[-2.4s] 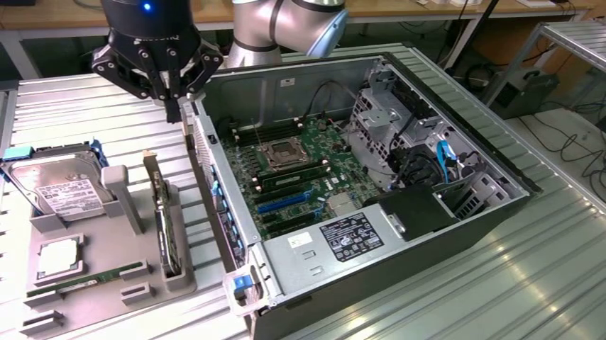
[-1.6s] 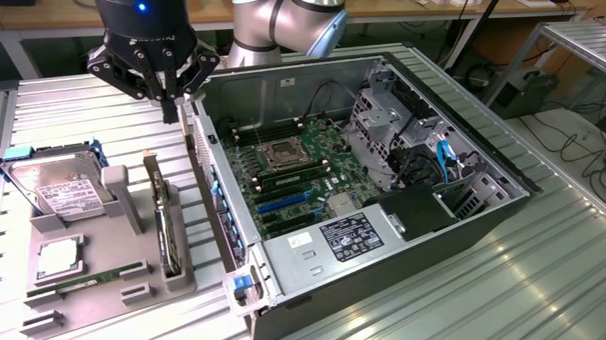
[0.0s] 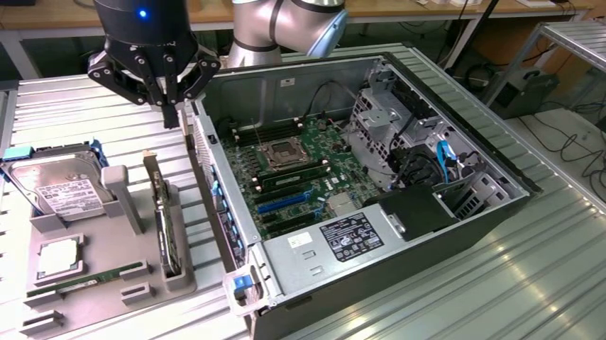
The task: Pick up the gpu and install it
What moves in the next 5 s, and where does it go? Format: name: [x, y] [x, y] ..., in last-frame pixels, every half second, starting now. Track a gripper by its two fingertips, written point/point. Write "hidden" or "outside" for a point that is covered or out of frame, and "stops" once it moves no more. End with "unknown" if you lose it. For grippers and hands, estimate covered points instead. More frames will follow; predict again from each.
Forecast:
gripper: [173, 123]/[173, 124] [173, 124]/[173, 124] [173, 126]/[172, 126] [173, 129]/[173, 129] [174, 130]/[173, 130] [174, 131]/[174, 131] [174, 132]/[174, 132] [175, 133]/[174, 133] stops

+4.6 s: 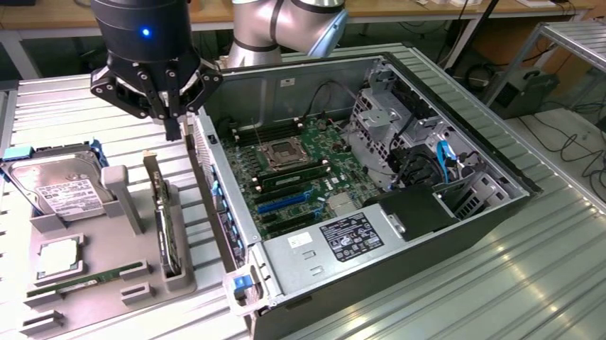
gripper: [175, 135]/[175, 135] [176, 137]/[175, 137] [176, 139]/[176, 139] [177, 141]/[176, 141] [177, 142]/[177, 142] [178, 144]/[177, 144] [178, 145]/[178, 145] [178, 147]/[178, 147] [179, 148]/[178, 148] stops

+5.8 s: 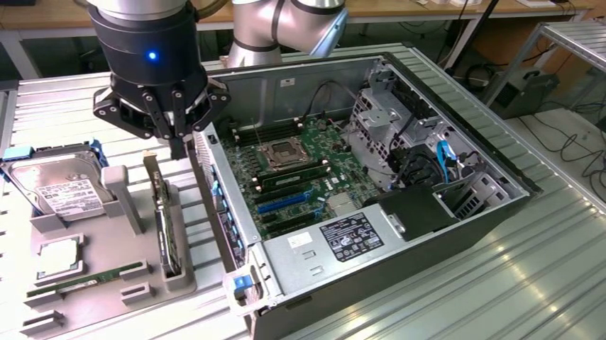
gripper: [181, 154]/[180, 154] [181, 155]/[180, 155] [181, 156]/[181, 156] [182, 158]/[181, 158] [182, 159]/[182, 159] [183, 161]/[182, 161] [183, 162]/[183, 162] [183, 163]/[183, 163] stops

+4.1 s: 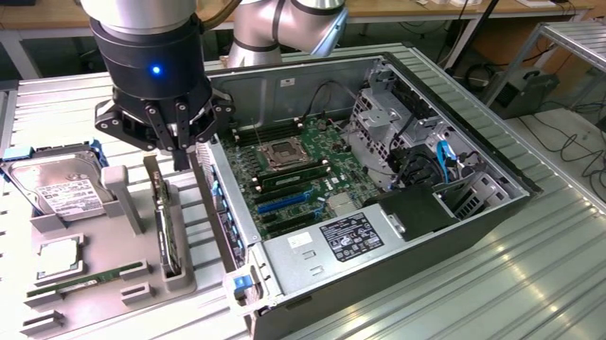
gripper: [184, 165]/[183, 165] [184, 166]/[184, 166] [185, 167]/[184, 167] [185, 169]/[185, 169] [186, 170]/[185, 171] [186, 172]/[185, 172] [186, 173]/[186, 173] [187, 175]/[186, 175] stops

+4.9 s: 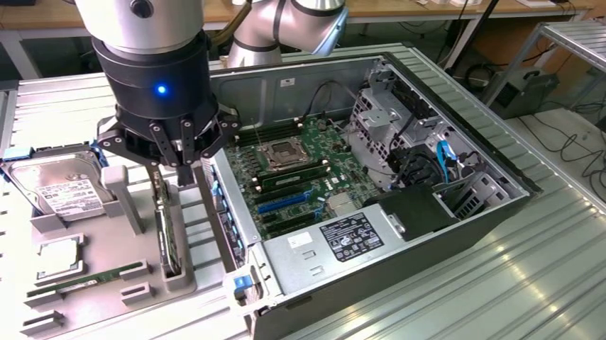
gripper: [188, 179]/[188, 179] [188, 181]/[188, 181] [189, 182]/[188, 182] [190, 184]/[189, 184] [190, 186]/[190, 186] [190, 187]/[190, 187] [190, 187]/[190, 187] [190, 187]/[190, 187] [194, 186]/[186, 188] [205, 184]/[175, 190] [205, 184]/[174, 190]

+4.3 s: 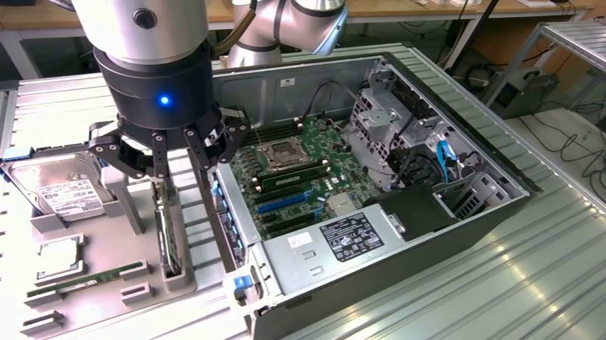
gripper: [202, 184]/[178, 190] [205, 184]/[175, 190] [203, 184]/[173, 191] [202, 185]/[171, 191] [201, 186]/[171, 192] [200, 186]/[170, 193] [199, 187]/[169, 193] stops

